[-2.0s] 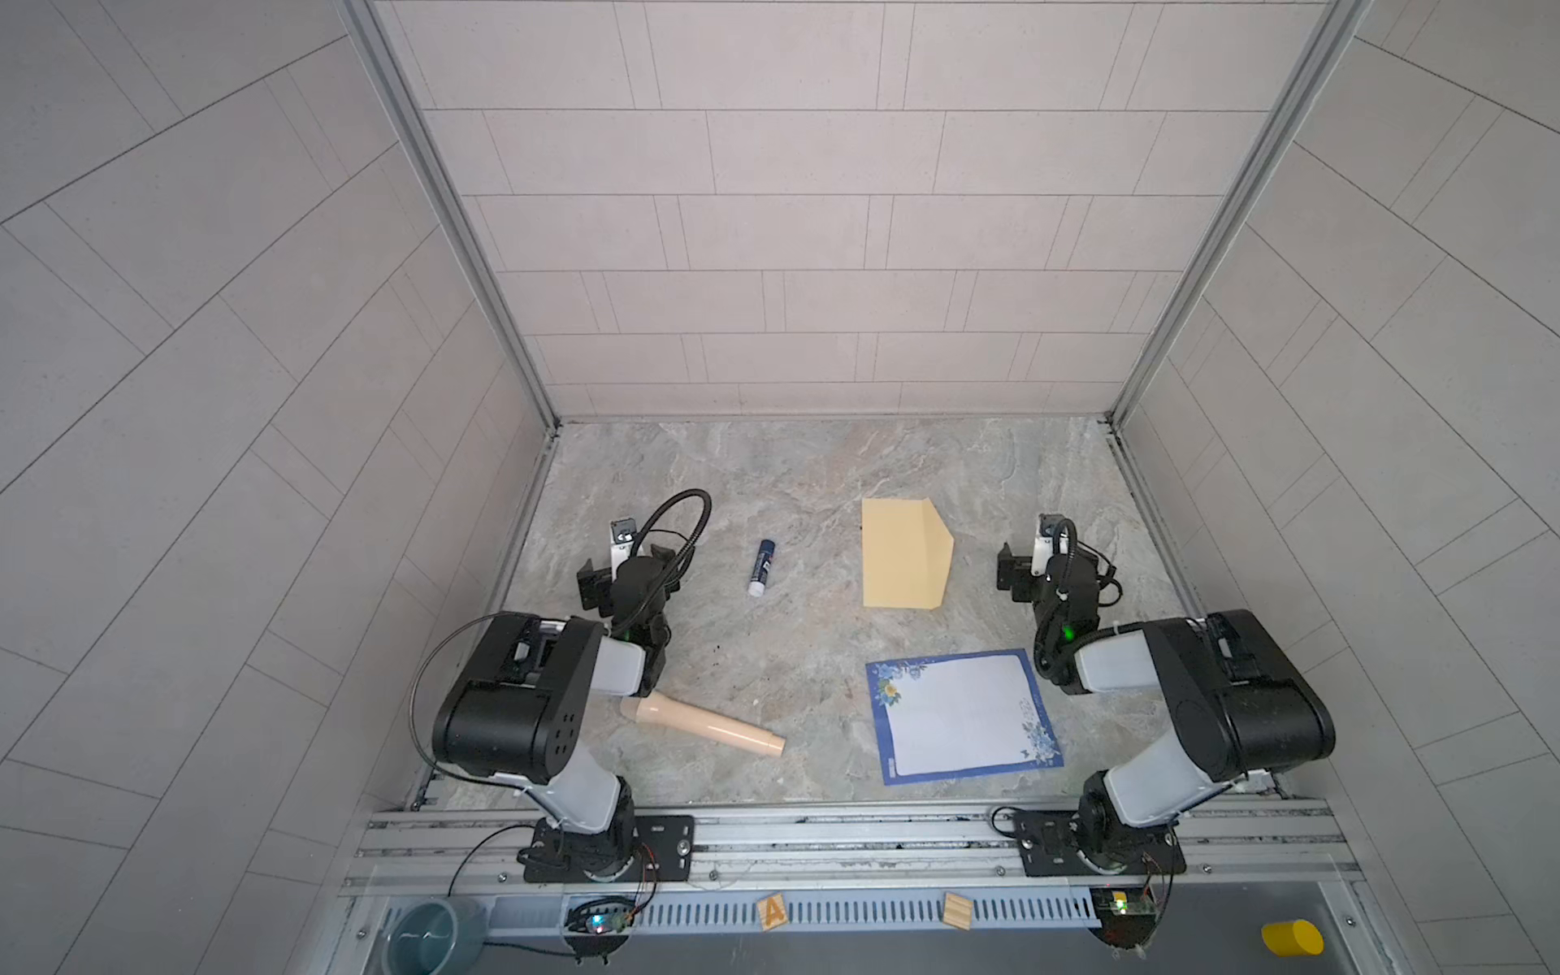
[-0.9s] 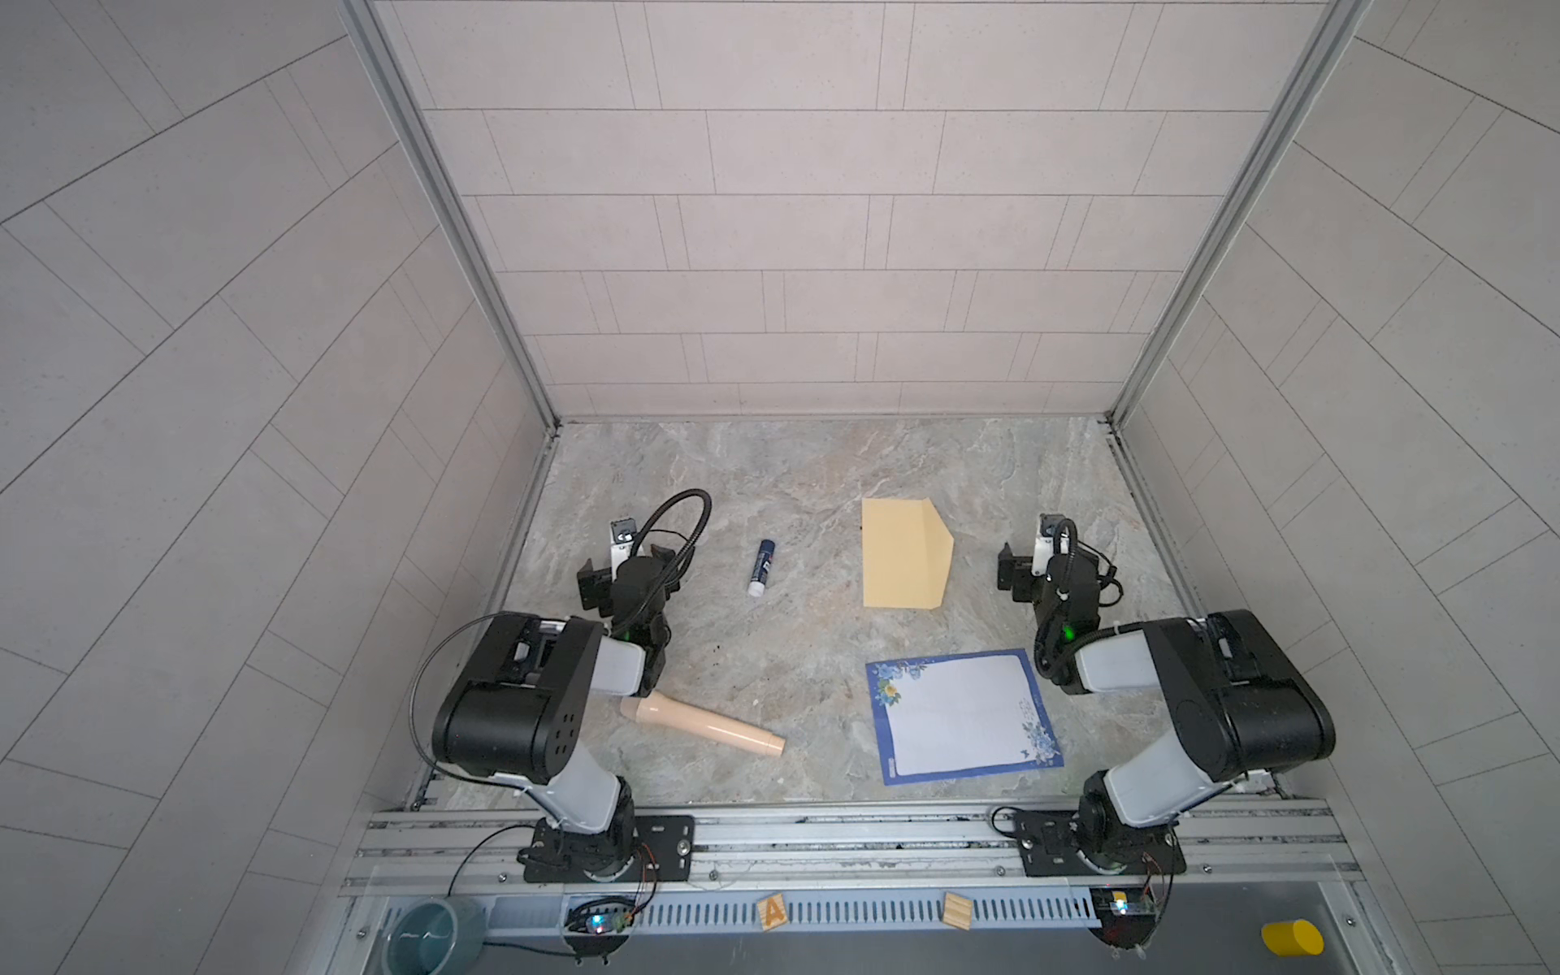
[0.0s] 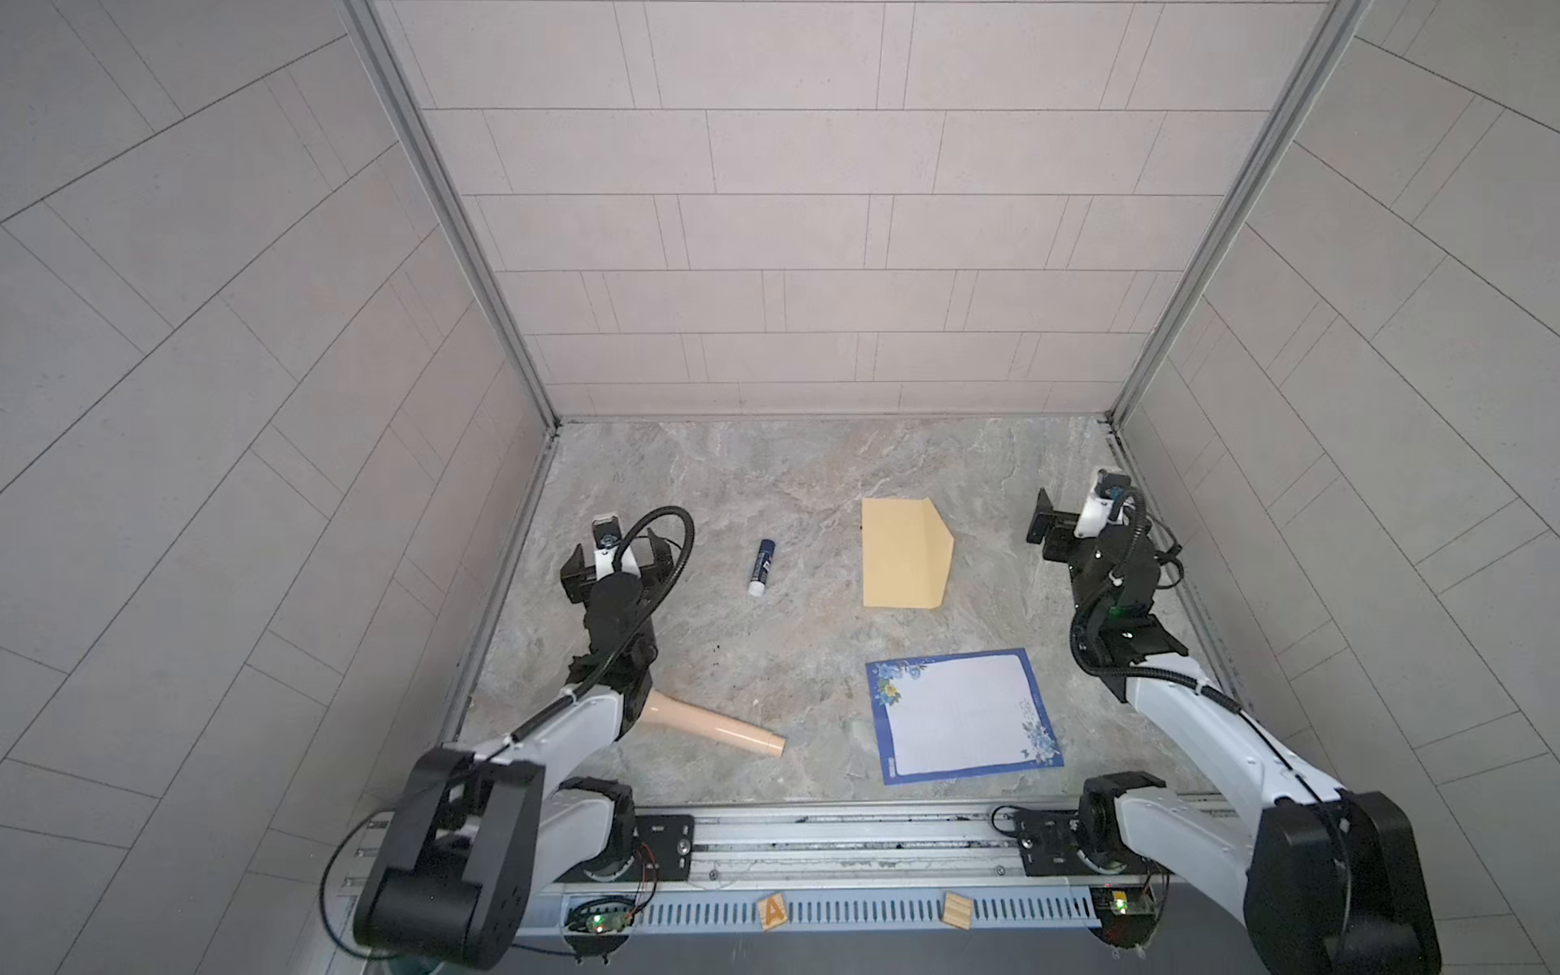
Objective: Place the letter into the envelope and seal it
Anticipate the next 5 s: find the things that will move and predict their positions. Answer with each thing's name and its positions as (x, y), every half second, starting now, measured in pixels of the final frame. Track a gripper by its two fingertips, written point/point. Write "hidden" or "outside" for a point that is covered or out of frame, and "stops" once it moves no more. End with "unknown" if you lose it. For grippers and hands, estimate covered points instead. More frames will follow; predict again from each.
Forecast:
blue-bordered letter paper: (963, 714) (963, 714) (963, 714) (963, 714) (963, 714) (963, 714) (955, 712) (897, 680) stops
left gripper: (575, 551)/(658, 539) (700, 586)/(719, 572) (824, 622)/(780, 604) (870, 685)/(834, 653) (919, 712)/(897, 673) (909, 714)/(899, 682) (897, 709)/(892, 690) (838, 680)/(834, 663) (836, 675)/(829, 656) (824, 695)/(819, 673) (824, 697)/(819, 675)
right gripper: (1041, 495)/(1121, 500) (1018, 540)/(1069, 534) (994, 585)/(1016, 568) (992, 614)/(1014, 597) (994, 622)/(1014, 602) (997, 619)/(1016, 602) (997, 617)/(1016, 600) (987, 619)/(1007, 600) (955, 658)/(970, 631) (941, 665)/(955, 636) (931, 663)/(948, 636)

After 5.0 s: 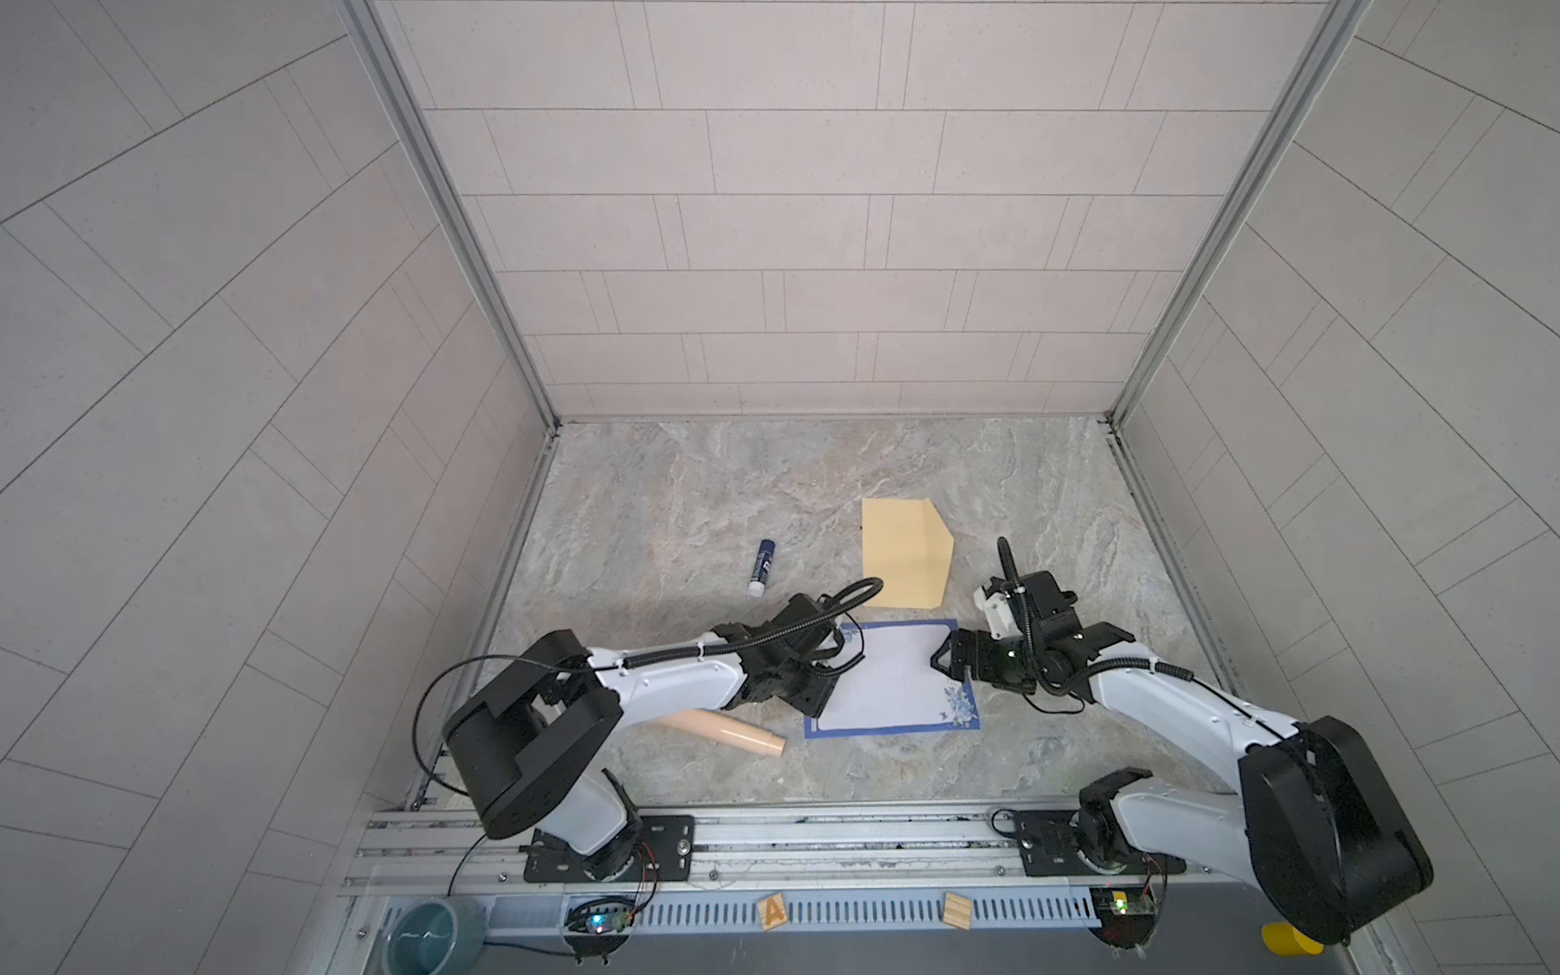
blue-bordered letter paper: (890, 678) (885, 675) (880, 668) (860, 668) stops
left gripper: (824, 697)/(819, 675) (824, 697)/(819, 675) (824, 697)/(819, 675) (828, 693)/(823, 673) (834, 685)/(829, 668) (834, 685)/(829, 668) (837, 682)/(832, 665) (843, 680)/(838, 661) (862, 668)/(852, 647) (874, 662)/(861, 640) (881, 660)/(866, 639)
right gripper: (931, 663)/(948, 636) (919, 663)/(938, 636) (907, 639)/(921, 626) (878, 645)/(887, 637) (872, 636)/(878, 629) (884, 624)/(886, 614) (891, 639)/(896, 630) (885, 626)/(890, 617) stops

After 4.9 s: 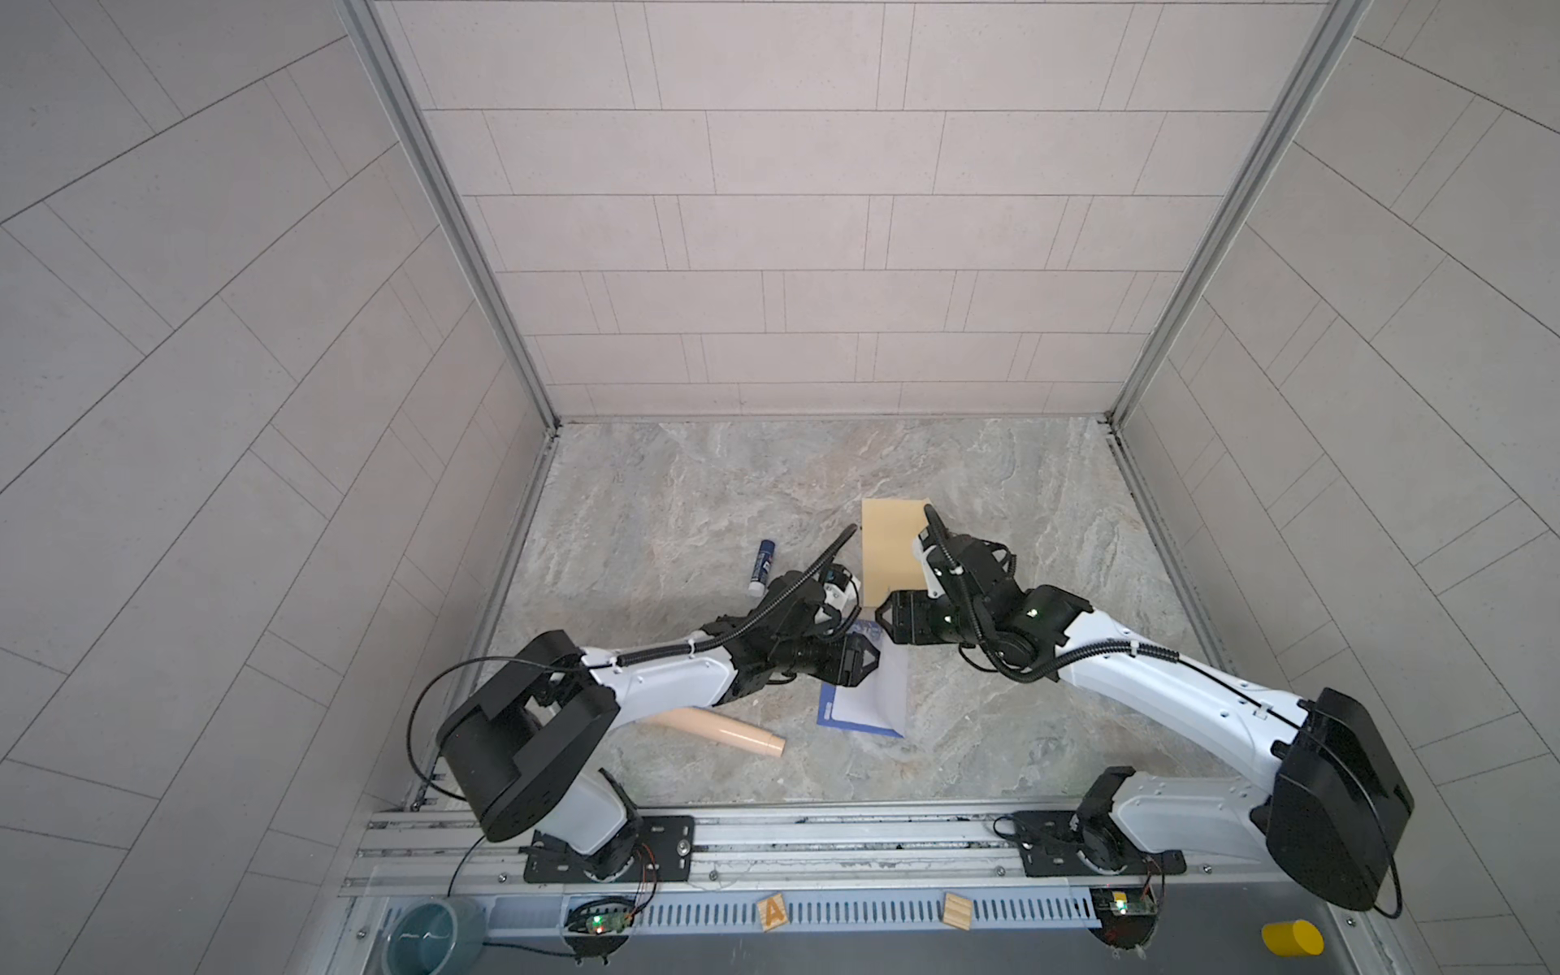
blue-bordered letter paper: (863, 675) (870, 673) (882, 673) (899, 636) (906, 617) (905, 622) (898, 625) (883, 621) (876, 612) (883, 615) (886, 627)
left gripper: (880, 661)/(865, 639) (885, 659)/(871, 639) (884, 652)/(871, 634) (875, 621)/(866, 610) (869, 608)/(862, 601) (868, 614)/(861, 607) (867, 618)/(860, 611) (862, 613)/(857, 607) (850, 600)/(845, 594) (844, 599)/(839, 592) (850, 610)/(845, 603)
right gripper: (877, 624)/(880, 612) (888, 626)/(889, 614) (897, 622)/(895, 610) (907, 590)/(908, 580) (911, 575)/(914, 566) (910, 579)/(914, 571) (907, 580)/(912, 573) (905, 577)/(910, 570) (911, 585)/(922, 562) (905, 607)/(920, 565) (883, 622)/(895, 583)

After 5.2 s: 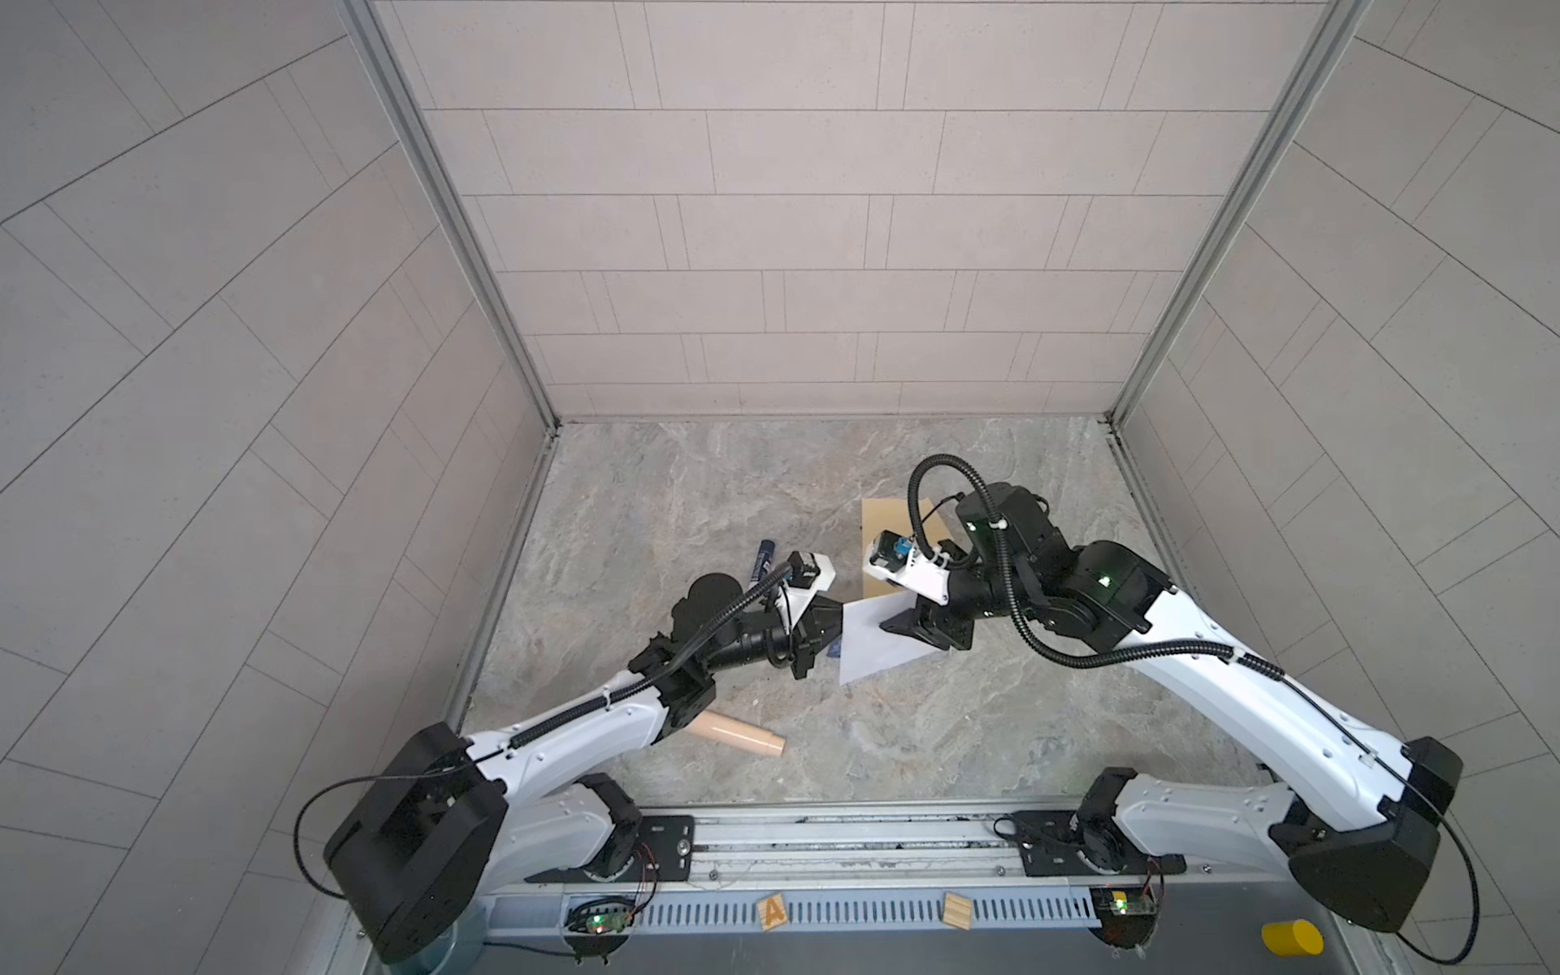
blue-bordered letter paper: (887, 634) (893, 643) (904, 636) (901, 630) (892, 642) (888, 631) (889, 599) (879, 591) (867, 593) (868, 610) (879, 627)
left gripper: (853, 617)/(848, 609) (856, 628)/(851, 616) (863, 644)/(850, 602) (873, 657)/(849, 598) (878, 656)/(865, 618) (873, 632)/(870, 625) (867, 609)/(862, 604) (865, 606)/(860, 601) (865, 607)/(860, 602) (862, 611)/(852, 594) (853, 621)/(822, 570)
right gripper: (880, 626)/(890, 592) (878, 628)/(883, 619) (886, 621)/(891, 614) (901, 620)/(904, 613) (892, 632)/(894, 624) (891, 626)/(902, 604) (900, 608)/(934, 556) (888, 602)/(923, 557) (875, 599)/(899, 572) (877, 602)/(882, 594) (884, 622)/(889, 614)

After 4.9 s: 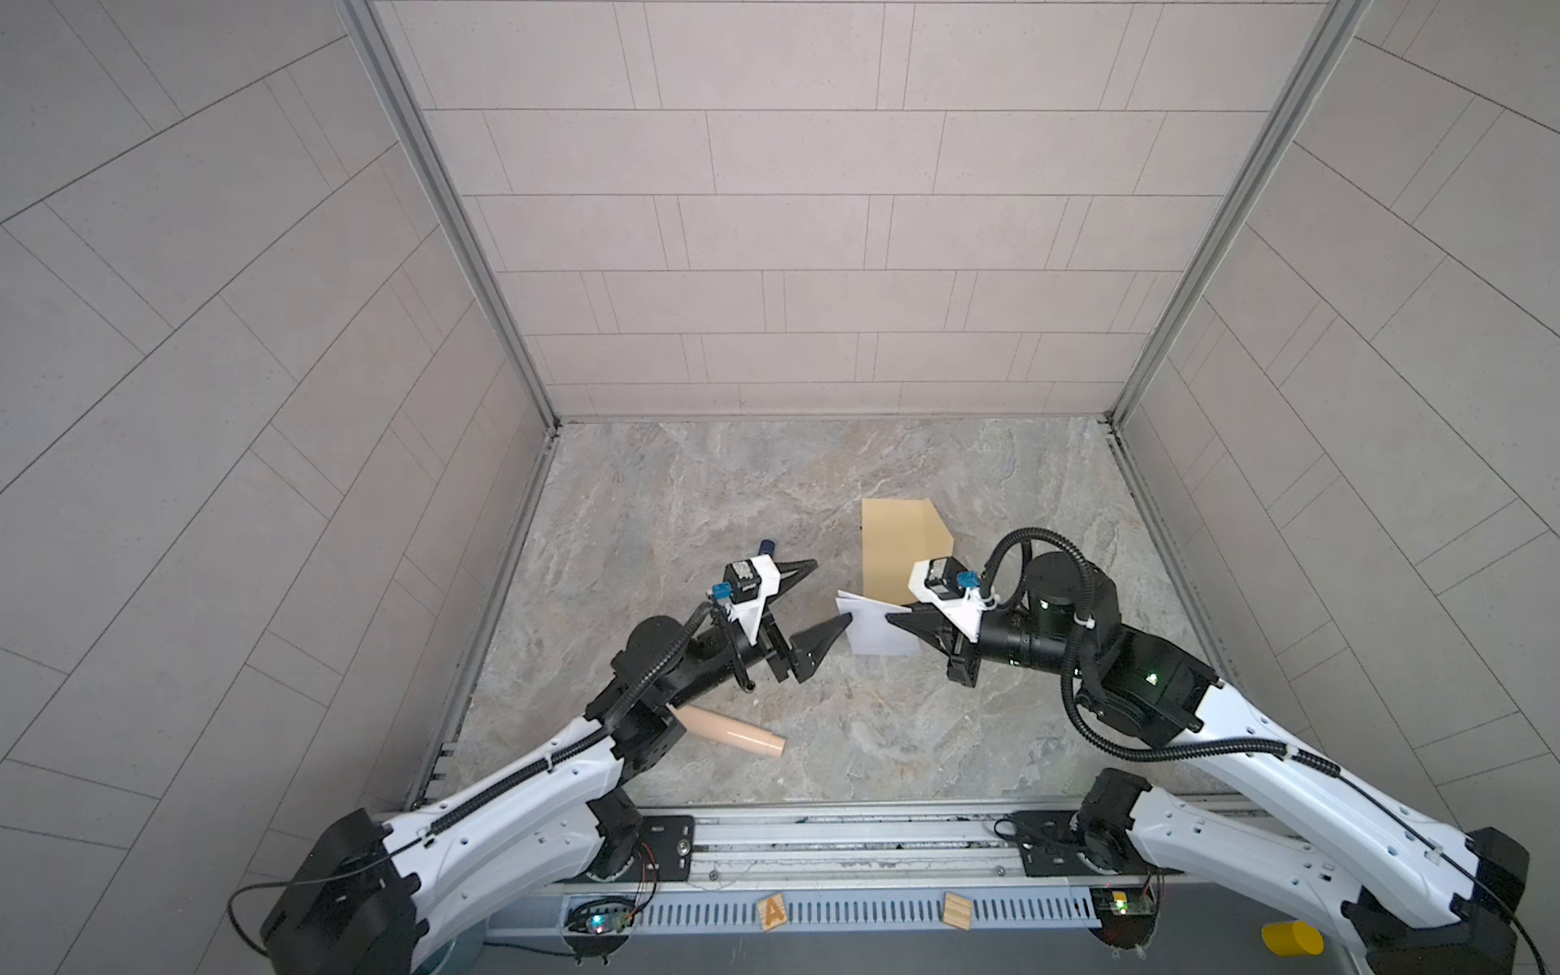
blue-bordered letter paper: (880, 624) (875, 639) (873, 626) (843, 560) (829, 530) (829, 522) (847, 528) (857, 597) (860, 622) (858, 610) (843, 597)
left gripper: (851, 617)/(817, 563) (863, 636)/(843, 597) (859, 618)/(853, 605) (823, 560)/(819, 552) (805, 532)/(799, 527) (802, 524)/(795, 519) (802, 536)/(760, 507) (827, 615)/(794, 569) (859, 643)/(841, 603) (856, 607)/(849, 593) (836, 589)/(831, 582)
right gripper: (885, 619)/(890, 612) (880, 631)/(885, 624) (876, 629)/(891, 612) (871, 592)/(900, 563) (855, 564)/(877, 546) (836, 553)/(843, 546) (867, 551)/(872, 544) (888, 604)/(893, 596) (888, 630)/(893, 621) (885, 622)/(904, 589) (905, 589)/(920, 554)

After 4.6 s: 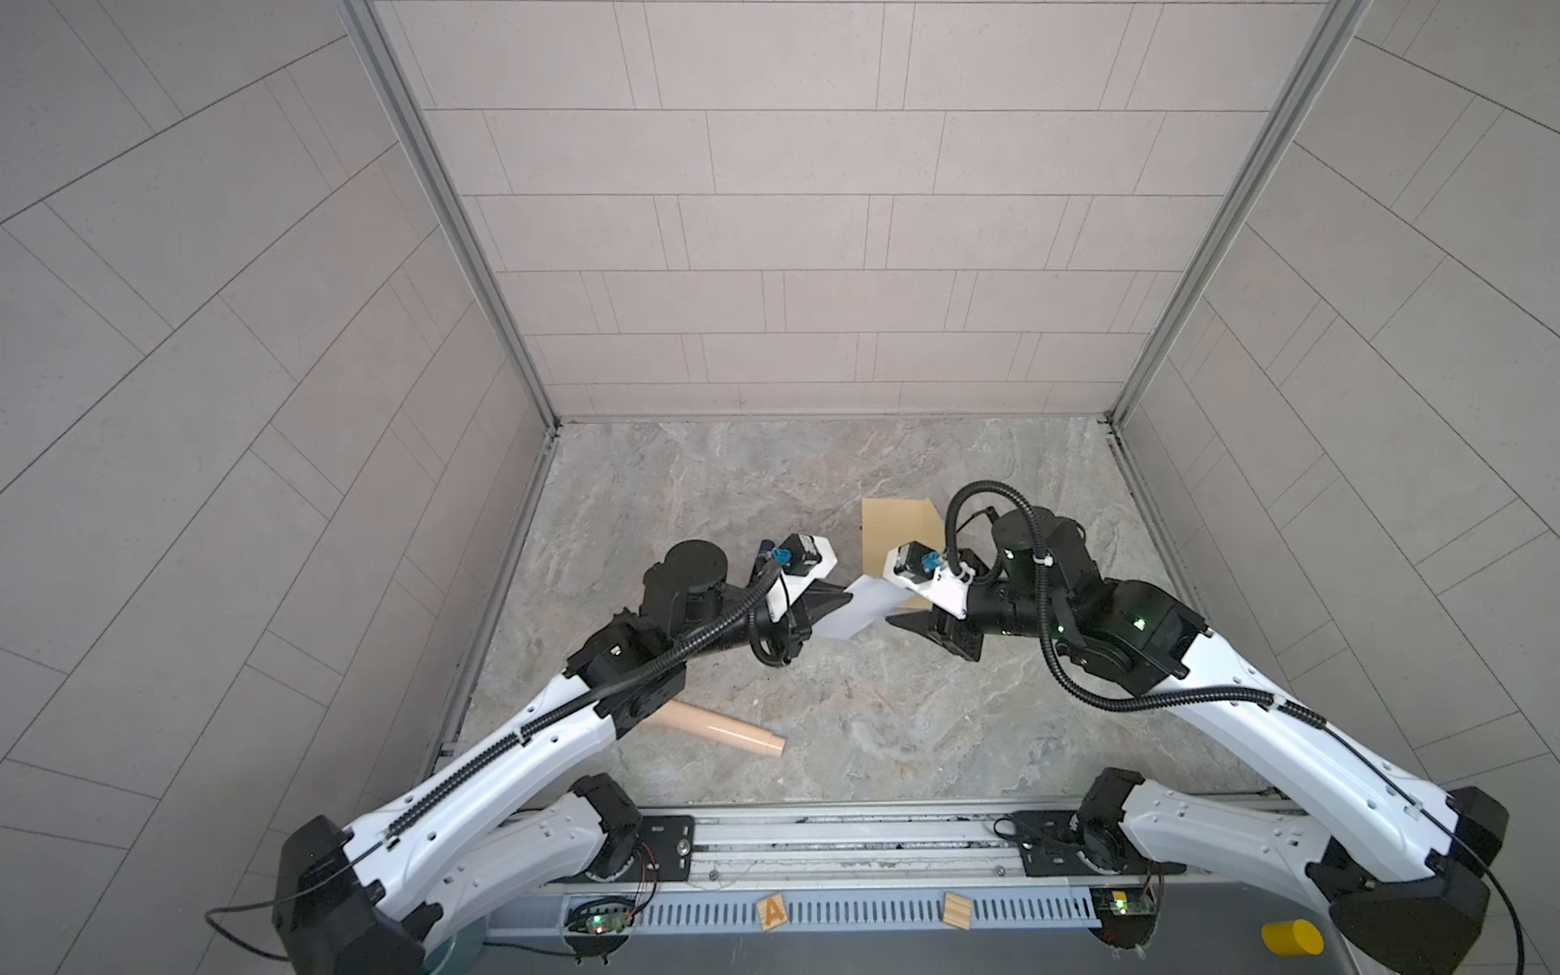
blue-bordered letter paper: (858, 607) (839, 595) (820, 583) (811, 578) (811, 581) (814, 587) (829, 597) (831, 612) (825, 612) (824, 612) (824, 595)
tan envelope: (904, 553) (904, 553) (904, 553) (904, 553) (891, 562) (865, 578) (853, 597) stops
left gripper: (853, 597)/(848, 590) (832, 587)/(827, 580) (811, 577)/(806, 570) (803, 573)/(798, 565) (803, 575)/(798, 568) (809, 580)/(804, 573) (824, 590)/(819, 583) (829, 609)/(824, 602) (826, 609)/(821, 602) (826, 609)/(821, 602) (822, 591)/(817, 583)
right gripper: (885, 619)/(907, 580) (910, 581)/(923, 548) (936, 544)/(940, 516) (931, 536)/(938, 517) (918, 544)/(923, 535) (895, 558)/(899, 551) (882, 578)/(887, 570) (875, 565)/(880, 553) (877, 585)/(874, 566) (887, 598)/(878, 577) (892, 590)/(883, 566)

